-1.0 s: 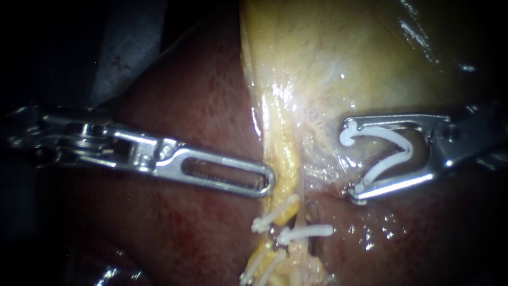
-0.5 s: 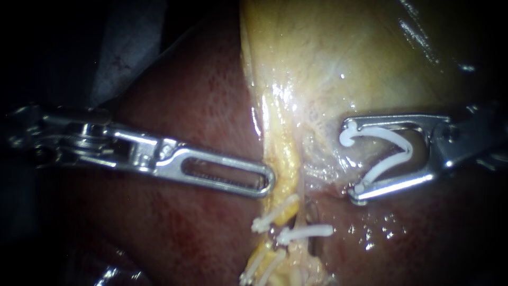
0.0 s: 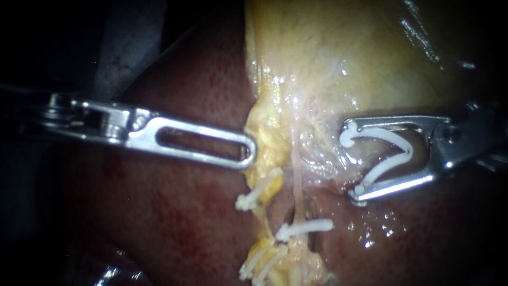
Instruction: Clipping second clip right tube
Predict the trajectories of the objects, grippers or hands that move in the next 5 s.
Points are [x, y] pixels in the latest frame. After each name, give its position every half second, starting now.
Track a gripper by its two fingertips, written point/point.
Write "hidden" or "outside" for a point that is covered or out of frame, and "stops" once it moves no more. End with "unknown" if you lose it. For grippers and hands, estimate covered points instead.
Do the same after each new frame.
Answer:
white surgical clip: [375, 156] [374, 162] [359, 187] [344, 205] [330, 209] [325, 209] [308, 212] [299, 214] [298, 216] [298, 217] [295, 220]
left gripper: [253, 152]/[257, 149] [239, 129]/[237, 133] [237, 136]/[234, 139] [233, 142]/[232, 145] [234, 149]/[233, 151] stops
right gripper: [345, 123]/[352, 199] [342, 127]/[349, 203] [328, 153]/[333, 226] [313, 179]/[320, 244] [302, 183]/[306, 243] [298, 184]/[301, 242] [281, 189]/[283, 245] [273, 193]/[274, 246] [270, 198]/[271, 244] [271, 201]/[271, 244] [264, 218]/[265, 237]

